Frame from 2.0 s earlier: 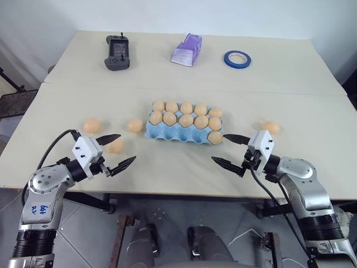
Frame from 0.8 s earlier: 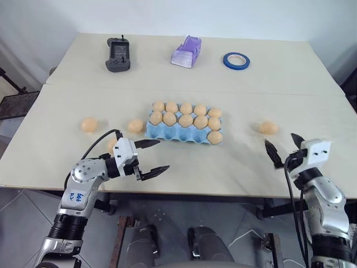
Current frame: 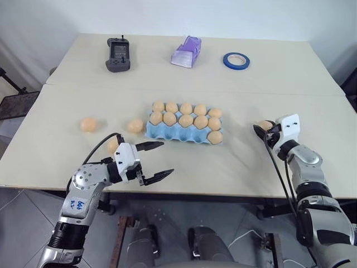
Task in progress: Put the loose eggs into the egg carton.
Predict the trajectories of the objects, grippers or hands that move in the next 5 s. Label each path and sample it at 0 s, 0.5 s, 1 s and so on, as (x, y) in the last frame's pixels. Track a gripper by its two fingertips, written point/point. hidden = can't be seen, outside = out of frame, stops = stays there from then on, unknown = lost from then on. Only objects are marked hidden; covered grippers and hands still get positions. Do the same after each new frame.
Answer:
brown egg: (264, 127) (215, 111) (199, 135) (200, 136) (201, 136) (201, 136) (202, 136) (205, 136) stops
brown egg: (115, 146) (118, 145) (114, 146) (115, 146) (116, 146) (117, 146) (128, 141) (177, 126) (188, 132) stops
brown egg: (89, 125) (93, 123) (88, 125) (89, 125) (90, 124) (89, 124) (91, 124) (96, 122) stops
left gripper: (165, 143)/(175, 170) (144, 140)/(158, 162) (141, 138)/(156, 161) (126, 139)/(144, 158) (112, 139)/(131, 155) (108, 136)/(127, 149) (128, 134)/(140, 141) (179, 117)/(190, 130) (179, 118)/(190, 137) (129, 125)/(144, 143) (106, 137)/(125, 151)
right gripper: (253, 125)/(266, 120) (202, 112)/(211, 102) (189, 136)/(204, 117) (195, 149)/(207, 127) (201, 162)/(210, 137) (202, 171)/(210, 144) (204, 167)/(212, 142) (212, 159)/(225, 136) (215, 158)/(230, 135) (212, 156)/(226, 133) (205, 160)/(216, 135)

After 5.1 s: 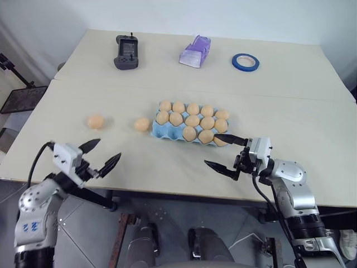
brown egg: (142, 125) (141, 125) (142, 121) (141, 114) (154, 116) (172, 127) (173, 131) stops
brown egg: (96, 122) (94, 122) (97, 122) (97, 121) (98, 121) (98, 121) (96, 121) (96, 121) (96, 121) (99, 119) (120, 108)
left gripper: (101, 139)/(122, 153) (123, 113)/(141, 124) (137, 111)/(153, 119) (138, 108)/(151, 116) (150, 110)/(162, 119) (162, 112)/(174, 127) (128, 117)/(145, 131) (70, 144)/(95, 147) (68, 130)/(93, 131) (89, 106)/(111, 109) (120, 97)/(132, 102)
right gripper: (204, 160)/(214, 135) (204, 158)/(215, 133) (204, 156)/(216, 132) (204, 156)/(217, 131) (204, 155)/(218, 131) (204, 154)/(218, 130) (201, 156)/(214, 132) (192, 160)/(202, 134) (191, 166)/(199, 140) (191, 169)/(200, 145) (192, 168)/(201, 144)

